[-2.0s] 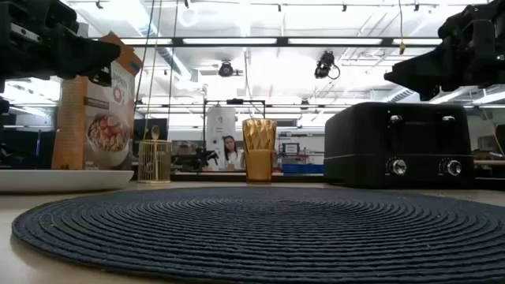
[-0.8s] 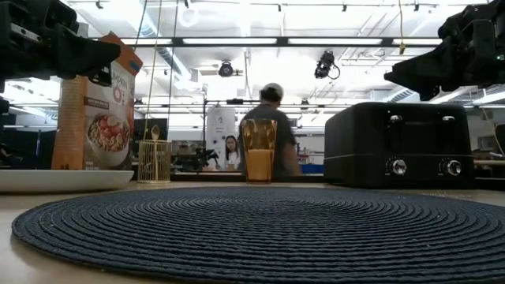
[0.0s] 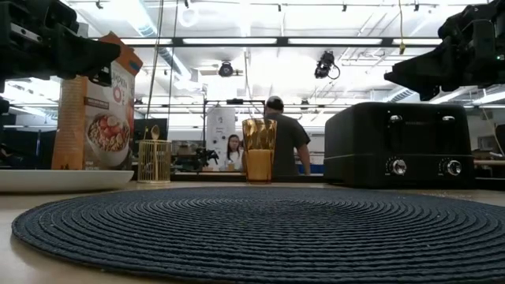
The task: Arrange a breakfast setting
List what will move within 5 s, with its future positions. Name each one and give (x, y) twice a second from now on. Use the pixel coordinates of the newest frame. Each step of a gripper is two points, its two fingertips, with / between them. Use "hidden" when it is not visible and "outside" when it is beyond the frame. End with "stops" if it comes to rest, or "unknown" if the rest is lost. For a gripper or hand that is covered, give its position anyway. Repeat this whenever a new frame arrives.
round dark blue placemat: (275, 226) (275, 226) (275, 226) (275, 226) (275, 226) (275, 226) (275, 226) (277, 225) (279, 224) (279, 220) (274, 207)
right gripper: (393, 69)/(384, 77) (393, 69)/(384, 77) (393, 40)/(386, 51) (393, 19)/(380, 35) (380, 14)/(358, 32) (321, 36)/(308, 42) (261, 58)/(257, 51) (277, 107)/(268, 103) (292, 157)/(278, 156) (300, 191)/(283, 192) (276, 164)/(267, 164)

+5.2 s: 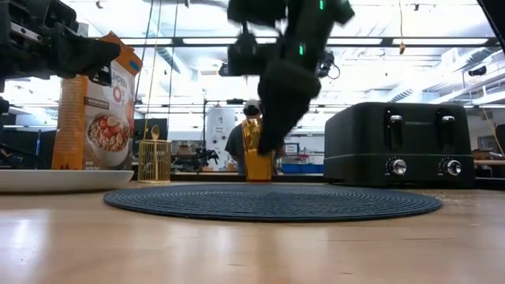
right gripper: (266, 154)/(260, 153) (259, 71)/(255, 69) (254, 6)/(252, 3) (260, 23)/(257, 15) (264, 47)/(260, 39) (257, 58)/(252, 51) (252, 91)/(249, 86) (251, 109)/(249, 104) (253, 113)/(250, 108) (257, 120)/(256, 115) (260, 129)/(262, 125)

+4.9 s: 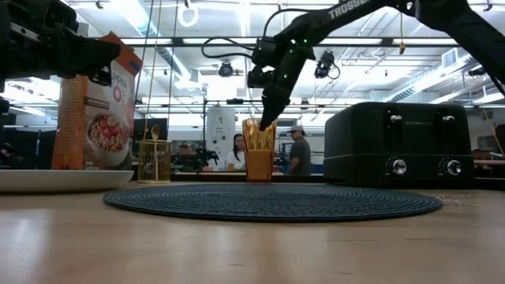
amber drinking glass: (259, 150) (259, 150) (259, 150) (260, 150) (265, 138) (281, 101) (304, 81) (320, 97) (318, 109) (318, 110) (317, 106)
right gripper: (261, 130)/(263, 125) (257, 130)/(259, 126) (255, 133)/(257, 129) (255, 132)/(257, 129) (261, 119)/(262, 115) (276, 77)/(278, 73) (298, 51)/(300, 48) (312, 64)/(315, 60) (310, 79)/(312, 75) (309, 80)/(312, 77) (309, 76)/(311, 73)

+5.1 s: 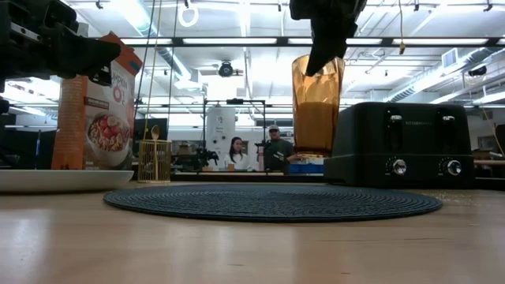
amber drinking glass: (316, 106) (318, 123) (310, 127) (313, 132) (313, 135) (312, 136) (311, 138) (310, 140) stops
right gripper: (309, 75)/(311, 72) (309, 95)/(311, 92) (304, 101)/(306, 98) (310, 106)/(311, 102) (312, 109)/(310, 105) (311, 109)/(309, 105) (310, 111)/(308, 106) (310, 113)/(307, 108) (308, 112)/(305, 108) (304, 105)/(301, 103) (301, 98)/(297, 99)

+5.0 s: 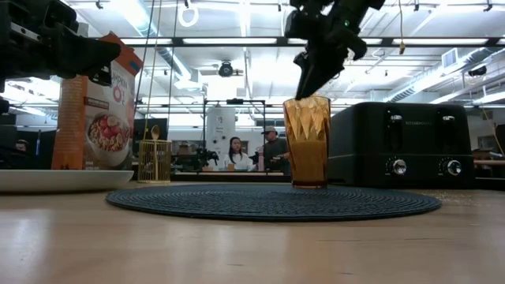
pale pink bowl: hidden hidden hidden hidden hidden hidden hidden hidden (156, 57) (224, 112) (264, 148)
left gripper: (120, 50)/(115, 54) (120, 38)/(115, 42) outside outside outside outside outside outside (81, 58)/(92, 53) (164, 122)/(172, 118) (211, 161)/(220, 158)
right gripper: (301, 98)/(297, 99) (285, 26)/(282, 23) outside outside (285, 4)/(282, 6) (277, 12)/(274, 16) (270, 17)/(267, 24) outside outside outside outside

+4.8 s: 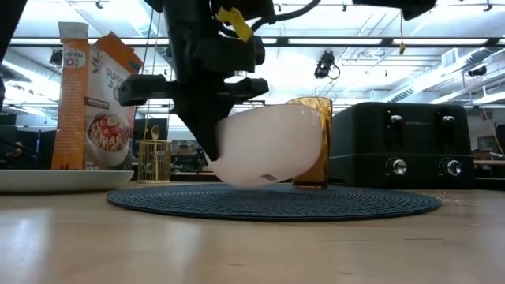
pale pink bowl: (264, 145) (264, 153) (264, 160) (264, 163) (264, 163) (263, 164) (263, 164) (263, 164) (271, 163) stops
left gripper: (213, 160)/(220, 157) (209, 163)/(219, 160) (205, 166)/(219, 162) (207, 160)/(223, 157) (241, 148)/(255, 145) (252, 144)/(266, 142) (257, 150)/(269, 147) (263, 161)/(271, 155) (270, 160)/(277, 155) (260, 164)/(270, 158) (248, 149)/(261, 148)

